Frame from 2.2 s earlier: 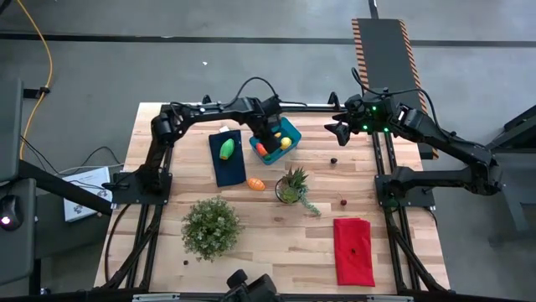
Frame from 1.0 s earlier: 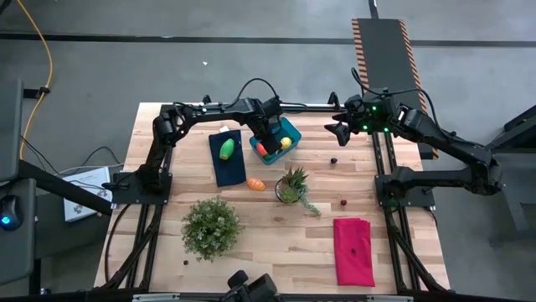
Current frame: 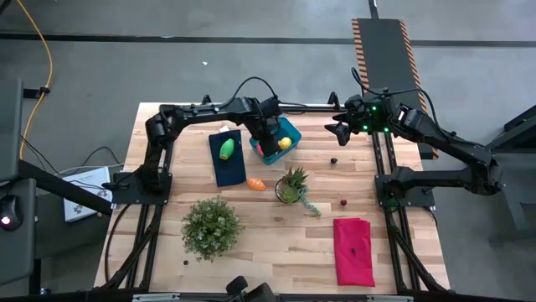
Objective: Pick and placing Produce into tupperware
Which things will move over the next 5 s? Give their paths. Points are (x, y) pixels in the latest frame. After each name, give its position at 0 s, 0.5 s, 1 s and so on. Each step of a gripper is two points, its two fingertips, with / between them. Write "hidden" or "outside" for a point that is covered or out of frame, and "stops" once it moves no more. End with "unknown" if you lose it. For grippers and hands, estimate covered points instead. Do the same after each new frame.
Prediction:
robot's left gripper: (268, 142)/(269, 145) (255, 135)/(257, 138) (245, 139)/(248, 142) (235, 120)/(238, 123) (215, 118)/(219, 121) (195, 118)/(199, 119) (190, 117)/(199, 119) (200, 137)/(212, 140) (207, 146)/(218, 148) (216, 144)/(228, 145) (220, 146)/(231, 148)
robot's right gripper: (324, 127)/(332, 119) (324, 126)/(332, 119) (323, 127)/(330, 119) (319, 127)/(326, 119) (319, 126)/(325, 118) (318, 129)/(324, 120) (318, 134)/(322, 123) stops

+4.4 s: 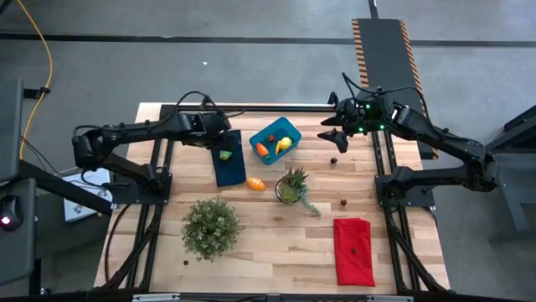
green toy fruit: (227, 149) (227, 149) (227, 149) (227, 149) (228, 148) (229, 148) (233, 142) (230, 131) (227, 121) (225, 110) (226, 98)
robot's left gripper: (215, 142)/(227, 144) (220, 145)/(231, 147) (220, 149)/(232, 151) (222, 152)/(233, 155) (223, 152)/(232, 154) (224, 151)/(233, 153) (228, 146)/(236, 148) (229, 135)/(238, 139) (226, 127)/(235, 132) (218, 117)/(227, 121) (224, 100)/(231, 107)

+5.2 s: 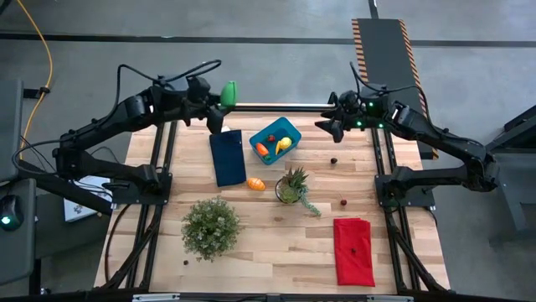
green toy fruit: (229, 95) (232, 92) (232, 82) (238, 81) (245, 81) (252, 81) (259, 81) (265, 79) (272, 89) (273, 97) (276, 107)
robot's left gripper: (227, 98)/(234, 105) (232, 95)/(237, 104) (232, 85)/(238, 94) (237, 82)/(243, 90) (238, 75)/(242, 83) (254, 84)/(258, 91) (258, 86)/(262, 93) (263, 82)/(268, 89) (268, 94)/(273, 101) (266, 101)/(271, 108) (270, 111)/(275, 118)

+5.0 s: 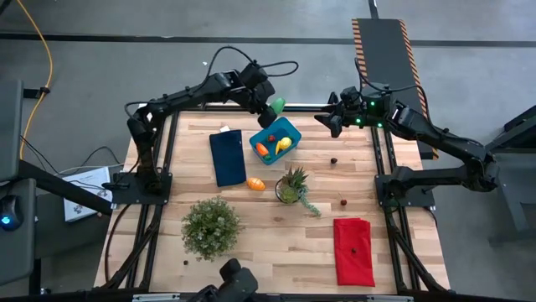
green toy fruit: (276, 107) (277, 116) (278, 125) (278, 130) (278, 132) (277, 135) (276, 136) stops
robot's left gripper: (270, 111)/(275, 118) (272, 120)/(277, 127) (271, 127)/(276, 133) (271, 138)/(275, 144) (269, 137)/(273, 143) (268, 136)/(273, 142) (268, 135)/(274, 143) (269, 138)/(274, 144) (271, 139)/(272, 142) (272, 139)/(273, 139) (273, 129)/(273, 129)

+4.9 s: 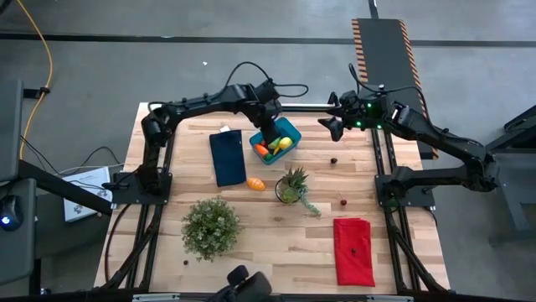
robot's left gripper: (273, 131)/(273, 131) (269, 125)/(269, 125) (262, 118)/(262, 118) (251, 116)/(251, 116) (247, 126)/(247, 126) (242, 134)/(242, 134) (239, 139)/(239, 139) stops
robot's right gripper: (318, 120)/(325, 112) (324, 130)/(332, 123) (331, 133)/(339, 128) (337, 143)/(345, 140) (342, 147)/(350, 145) (345, 152)/(354, 150) (344, 155)/(352, 154) (342, 156)/(353, 157) (342, 155)/(354, 154) (337, 155)/(349, 153) (333, 158)/(345, 155)

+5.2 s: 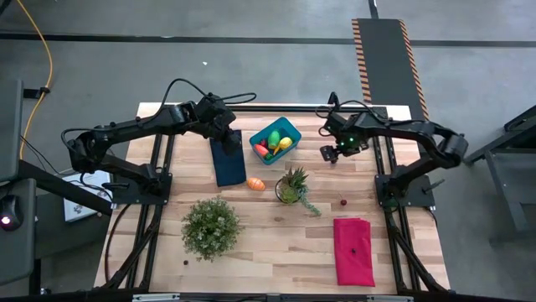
robot's right gripper: (332, 159)/(343, 156) (330, 160)/(341, 157) (328, 162)/(339, 158) (328, 162)/(339, 159) (329, 162)/(339, 159) (330, 163)/(337, 160) (330, 163)/(337, 160) (330, 162)/(335, 161) (328, 161)/(333, 160) (315, 151)/(320, 150) (304, 140)/(308, 139)

